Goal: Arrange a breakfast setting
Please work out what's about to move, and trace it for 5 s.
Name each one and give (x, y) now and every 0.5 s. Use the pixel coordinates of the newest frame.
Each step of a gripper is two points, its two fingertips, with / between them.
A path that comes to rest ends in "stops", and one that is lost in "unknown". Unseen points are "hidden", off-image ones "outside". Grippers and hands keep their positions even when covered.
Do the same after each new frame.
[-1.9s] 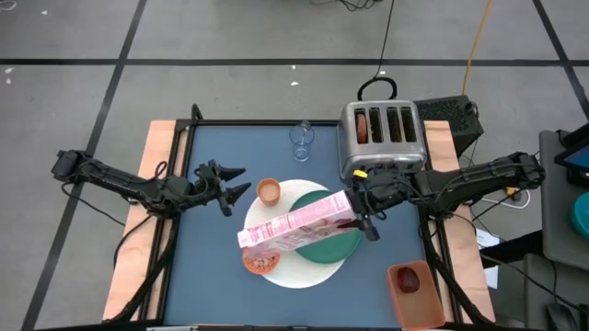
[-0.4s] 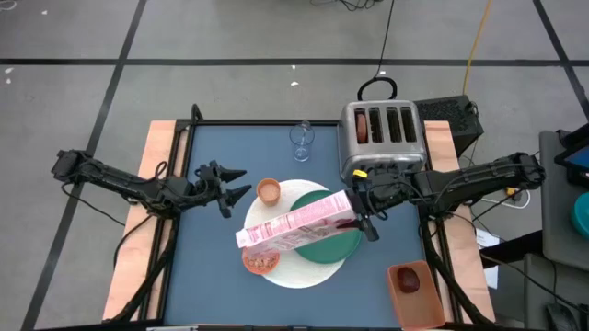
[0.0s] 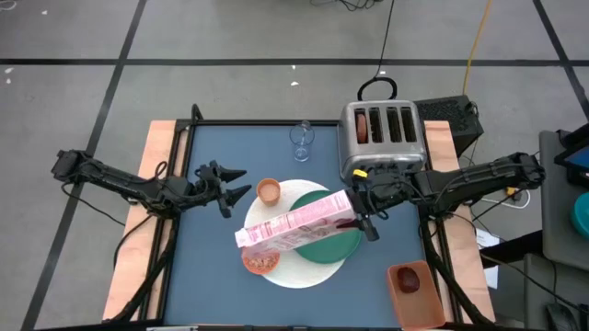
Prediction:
pink cereal box: (297, 225) (296, 225) (296, 225) (302, 219) (310, 199) (316, 189) (323, 186) (322, 182) (314, 182) (307, 180) (306, 178)
robot's left gripper: (247, 172)/(251, 186) (247, 172)/(251, 186) (247, 173)/(252, 186) (247, 172)/(251, 186) (247, 173)/(251, 186) (247, 173)/(252, 186) (247, 173)/(252, 187) (249, 176)/(252, 191) (248, 178)/(248, 195) (257, 181)/(258, 199) (280, 186)/(282, 206)
robot's right gripper: (335, 225)/(331, 211) (335, 224)/(330, 211) (335, 224)/(330, 211) (340, 219)/(335, 206) (346, 206)/(342, 191) (340, 198)/(337, 181) (359, 198)/(357, 182) (345, 200)/(343, 184) (332, 199)/(332, 183) (325, 198)/(325, 182) (325, 198)/(325, 182)

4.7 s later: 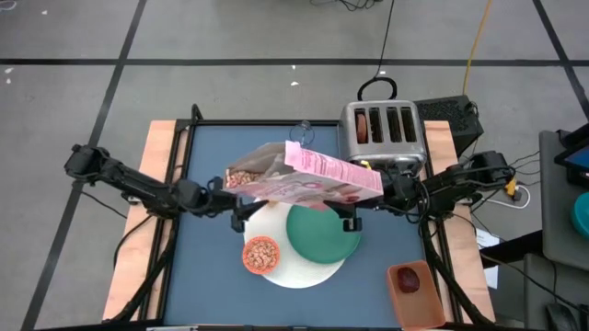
robot's left gripper: (267, 183)/(269, 202) (287, 188)/(289, 208) (290, 187)/(292, 208) (287, 182)/(289, 203) (287, 181)/(289, 201) (287, 181)/(289, 202) (287, 181)/(289, 202) (287, 185)/(289, 198) stops
robot's right gripper: (325, 198)/(325, 182) (325, 198)/(325, 182) (325, 199)/(325, 183) (323, 200)/(322, 184) (322, 200)/(321, 184) (320, 201)/(320, 185) (320, 201)/(319, 186) (320, 201)/(319, 186) (320, 202)/(319, 186) (319, 205)/(318, 185) (317, 210)/(316, 183)

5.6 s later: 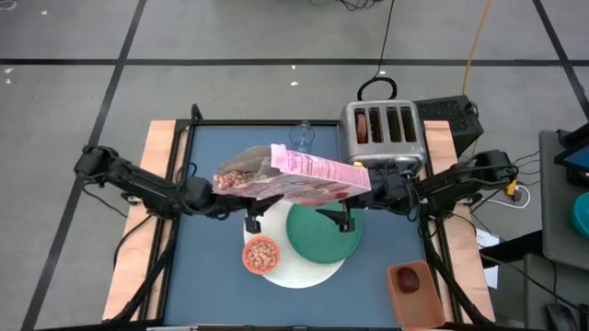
pink cereal box: (294, 177) (277, 163) (257, 147) (235, 128) (215, 126) (213, 133) (207, 134) stops
robot's left gripper: (281, 179)/(283, 192) (267, 171)/(269, 184) (241, 150)/(247, 161) (220, 139)/(228, 147) (205, 144)/(215, 149) (205, 152)/(214, 156) (200, 153)/(209, 156) stops
robot's right gripper: (316, 210)/(315, 183) (324, 208)/(324, 182) (333, 206)/(332, 180) stops

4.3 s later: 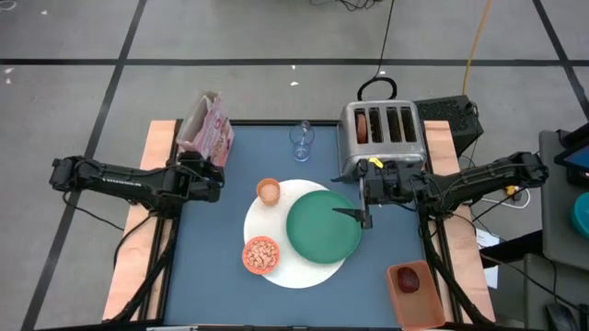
robot's left gripper: (200, 156)/(210, 157) (201, 156)/(210, 157) (198, 157)/(214, 159) (195, 157)/(217, 160) (196, 161)/(218, 165) (197, 169)/(219, 172) (198, 178)/(219, 180) (210, 186)/(230, 191) (249, 187)/(257, 205) (260, 185)/(260, 211) (254, 174)/(256, 200)
robot's right gripper: (332, 207)/(331, 181) (332, 207)/(331, 181) (332, 207)/(331, 181) (332, 207)/(331, 181) (332, 207)/(331, 181) (332, 207)/(331, 181) (332, 207)/(331, 181) (332, 207)/(331, 181) (333, 207)/(331, 182) (336, 200)/(333, 176) (347, 141)/(363, 127)

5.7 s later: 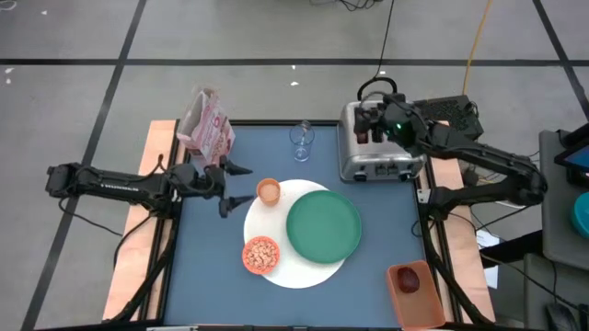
brown bagel half: (361, 129) (361, 129) (361, 129) (361, 129) (361, 129) (361, 129) (362, 128) (362, 125) (360, 118) (351, 120) (335, 137)
robot's right gripper: (357, 107)/(376, 104) (351, 113)/(367, 112) (355, 119)/(369, 117) (350, 119)/(363, 117) (353, 121)/(363, 119) (355, 121)/(361, 120) (358, 119)/(362, 119) (357, 112)/(361, 111) (356, 102)/(361, 101) (355, 96)/(359, 95) (334, 120)/(337, 118)

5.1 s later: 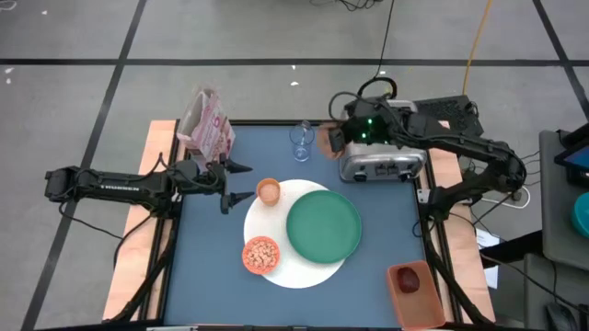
brown bagel half: (331, 141) (330, 183) (335, 216) (340, 228) (341, 230) stops
robot's right gripper: (330, 128)/(333, 126) (327, 175)/(329, 172) (328, 206)/(330, 203) (332, 221)/(333, 218) (332, 222)/(334, 219) (332, 220)/(333, 217) (332, 221)/(334, 218) (332, 222)/(334, 217) (331, 222)/(335, 216) (334, 230)/(337, 225) (328, 231)/(332, 222)

